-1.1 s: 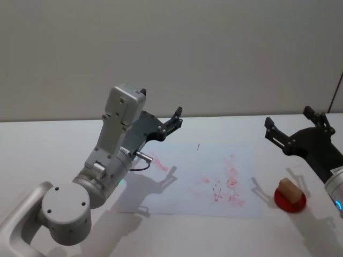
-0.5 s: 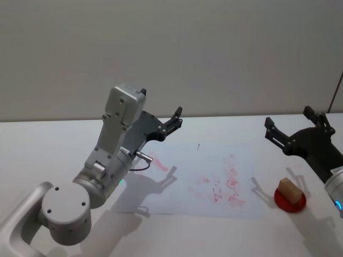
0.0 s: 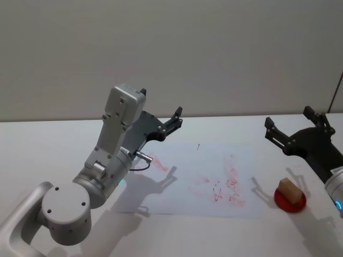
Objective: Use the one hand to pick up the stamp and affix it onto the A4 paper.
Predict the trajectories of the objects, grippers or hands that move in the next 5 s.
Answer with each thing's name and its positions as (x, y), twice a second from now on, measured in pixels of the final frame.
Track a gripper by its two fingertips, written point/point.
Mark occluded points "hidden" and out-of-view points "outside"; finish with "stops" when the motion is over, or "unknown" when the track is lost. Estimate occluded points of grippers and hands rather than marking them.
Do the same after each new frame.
wooden block stamp: (290, 191) (290, 191) (290, 191) (290, 191) (290, 191) (290, 191) (291, 190) (291, 190) (276, 176) (257, 158) (240, 166)
robot's right gripper: (268, 123)/(304, 112) (289, 128)/(326, 117) (304, 156)/(339, 142) (302, 185)/(334, 169) (294, 197)/(324, 180) (284, 197)/(313, 181) (283, 194)/(303, 182) (288, 190)/(296, 186) (285, 184)/(292, 180) (256, 159)/(263, 155) (237, 166)/(244, 161)

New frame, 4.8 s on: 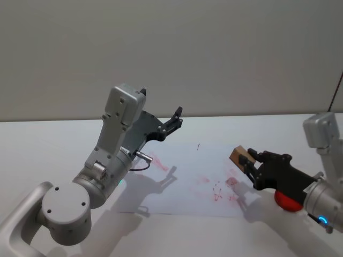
wooden block stamp: (242, 158) (237, 177) (234, 188) (235, 187) (237, 156) (263, 126) (293, 147) (299, 166) (297, 177) (294, 183) (295, 187)
robot's right gripper: (242, 159)/(248, 155) (236, 177)/(242, 172) (232, 189)/(237, 184) (234, 192)/(239, 187) (230, 160)/(237, 156) (261, 127)/(268, 124) (290, 148)/(297, 145) (297, 167)/(304, 163) (295, 178)/(301, 174) (292, 185)/(298, 181) (287, 190)/(300, 181)

